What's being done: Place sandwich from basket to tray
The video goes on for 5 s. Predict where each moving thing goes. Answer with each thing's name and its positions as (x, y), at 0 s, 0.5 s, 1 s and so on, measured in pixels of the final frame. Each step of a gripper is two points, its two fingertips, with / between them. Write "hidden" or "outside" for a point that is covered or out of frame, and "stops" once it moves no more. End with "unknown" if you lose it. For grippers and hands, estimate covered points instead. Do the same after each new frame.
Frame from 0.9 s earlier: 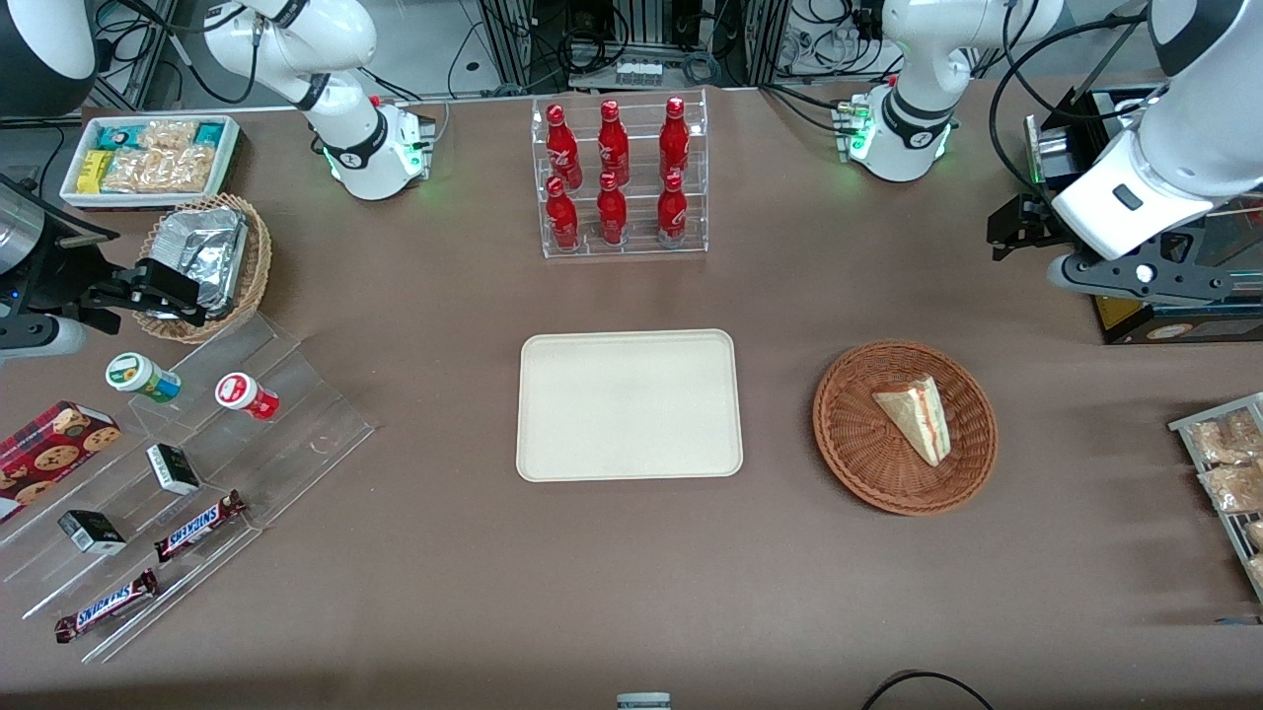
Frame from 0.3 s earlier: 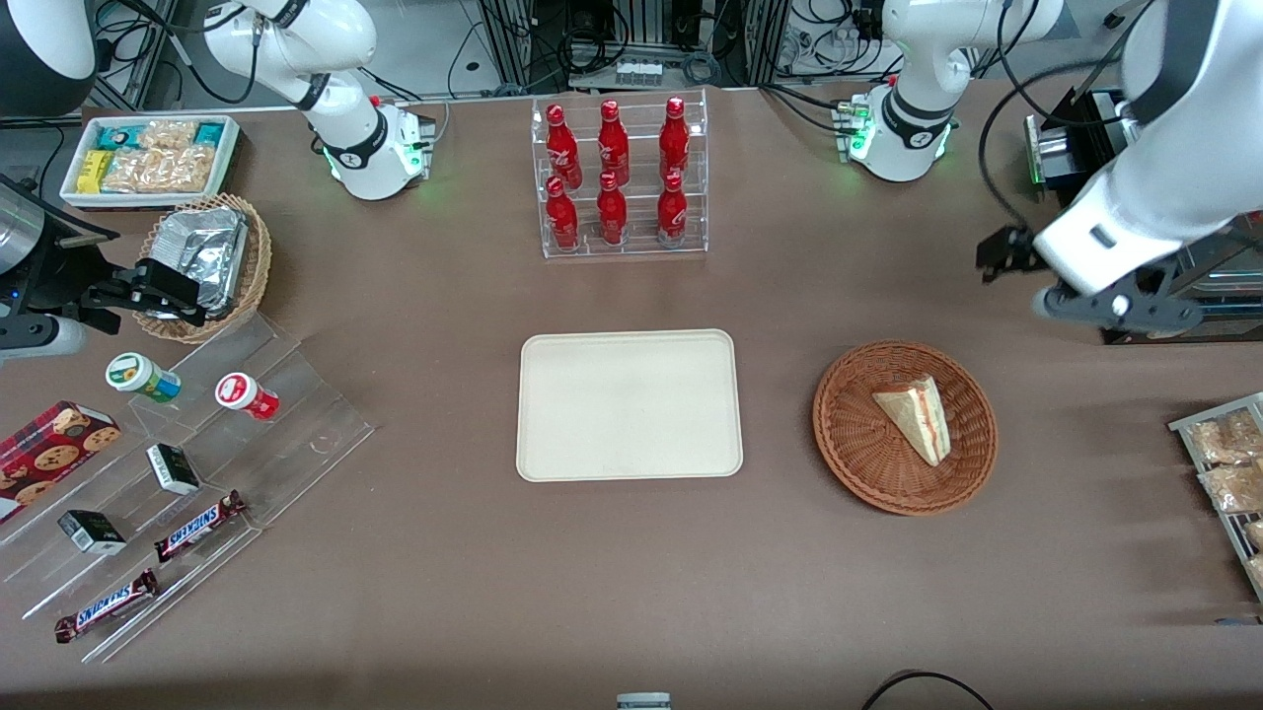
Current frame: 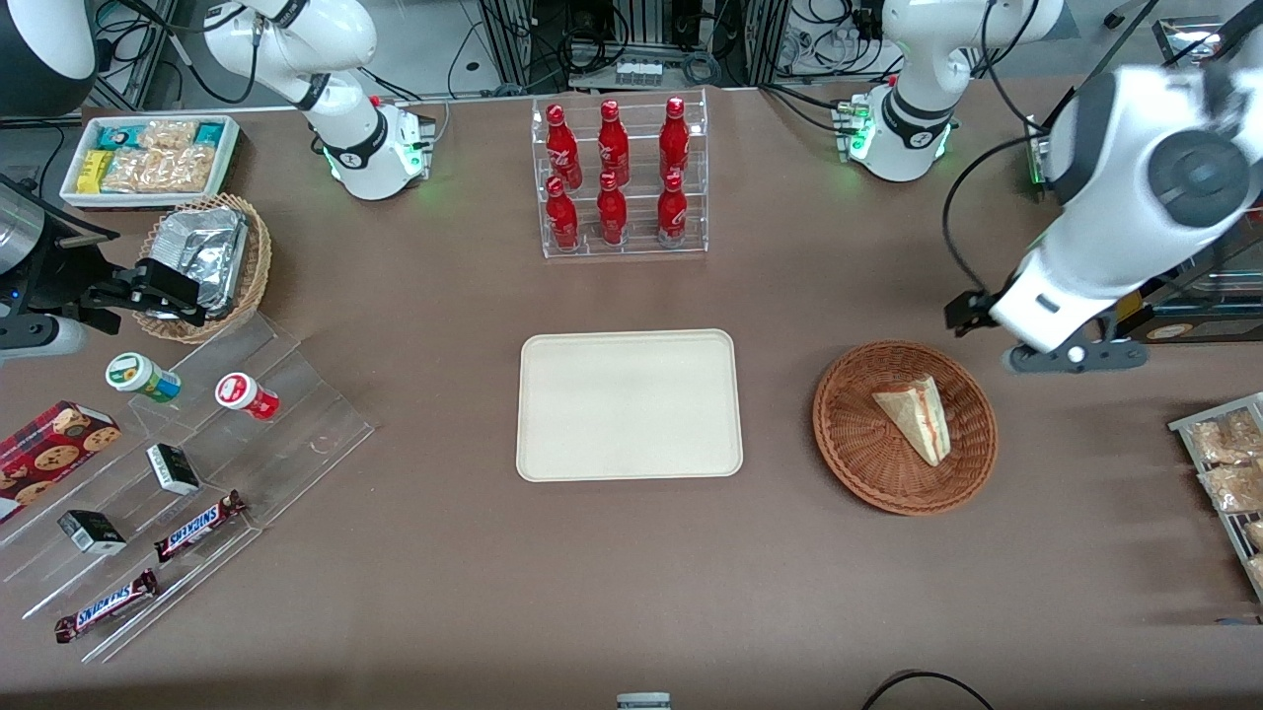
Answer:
triangular sandwich: (916, 418) (916, 418) (916, 418) (921, 413) (927, 408) (933, 402) (878, 394) (798, 385) (728, 385) (691, 393) (673, 401)
gripper: (959, 330)/(1032, 327) (923, 365)/(982, 348) (908, 394)/(957, 369) (899, 410)/(942, 384) (905, 404)/(922, 392) (930, 380)/(938, 375) (890, 358)/(899, 357) (788, 342)/(796, 341) (715, 346)/(723, 345) (691, 360)/(699, 360) (671, 367)/(679, 367)

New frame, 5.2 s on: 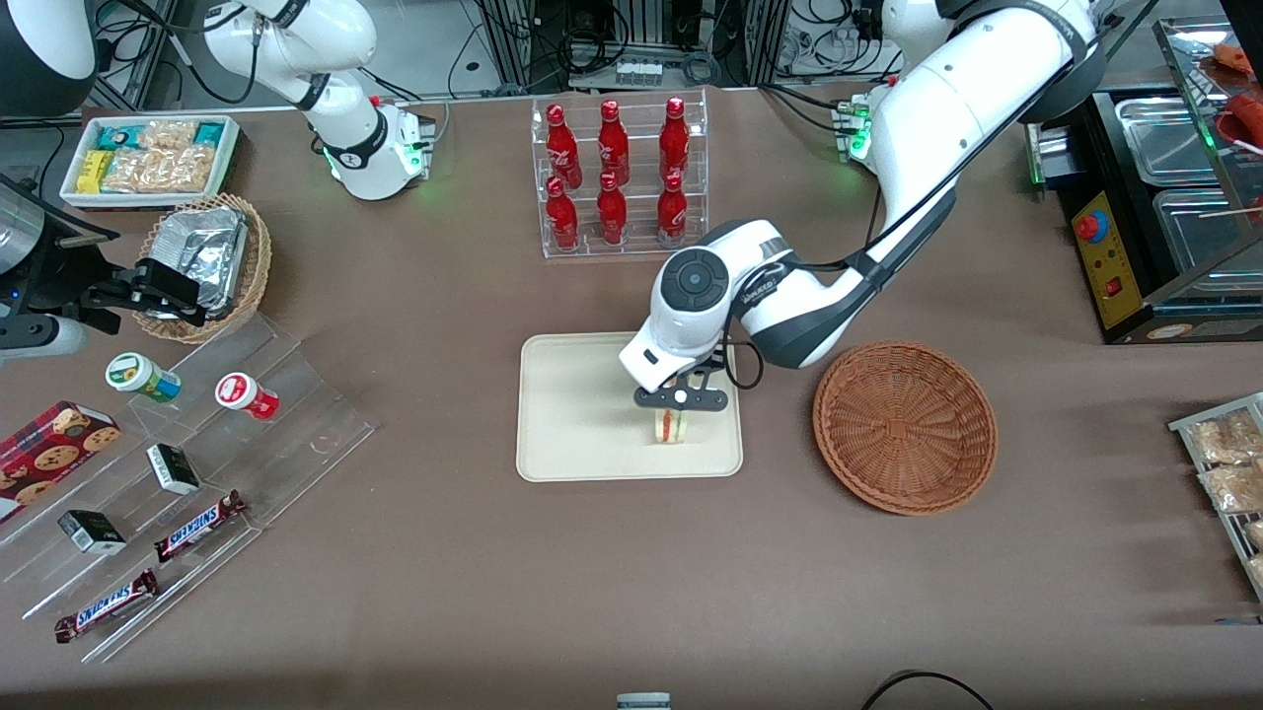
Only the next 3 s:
gripper: (673, 375)/(681, 376) (676, 382)/(684, 382) (674, 389)/(682, 389) (663, 391)/(688, 390) (649, 393)/(703, 388) (666, 384)/(725, 373) (704, 362)/(768, 343)

